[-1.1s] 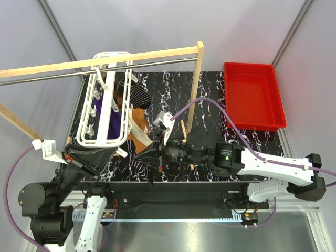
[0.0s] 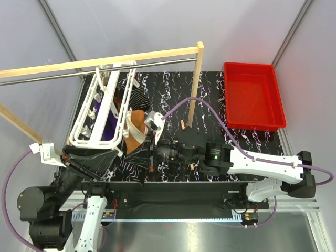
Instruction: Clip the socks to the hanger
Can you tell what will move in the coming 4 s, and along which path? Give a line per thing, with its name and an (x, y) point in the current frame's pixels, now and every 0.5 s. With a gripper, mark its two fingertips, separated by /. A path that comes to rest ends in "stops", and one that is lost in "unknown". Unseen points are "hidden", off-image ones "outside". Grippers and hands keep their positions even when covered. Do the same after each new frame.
black sock with white stripes: (130, 166) (119, 161) (114, 162) (120, 172) (119, 159) (118, 161) (118, 161) (117, 163) (119, 158)
black sock with thin white stripes: (137, 99) (139, 101) (141, 101) (138, 104) (139, 99) (140, 102) stops
orange and cream sock: (135, 131) (135, 139) (137, 140) (139, 136) (140, 135) (142, 138) stops
brown patterned sock: (118, 98) (123, 94) (119, 94) (128, 96) (128, 99) (129, 94) (129, 94) (129, 93) (126, 93)
robot's left gripper: (111, 142)/(116, 147) (106, 151)/(118, 161) (118, 153)/(129, 155) (125, 146)/(133, 145) (128, 136)/(131, 137) (134, 138)/(136, 142) (137, 140)/(139, 145) stops
robot's right gripper: (125, 159)/(125, 159) (120, 156)/(127, 147) (156, 159)/(172, 146) (170, 153)/(187, 146) (180, 156)/(194, 149) (193, 140)/(205, 134) (218, 138)/(227, 132) (217, 136)/(227, 139) (222, 140)/(229, 149)

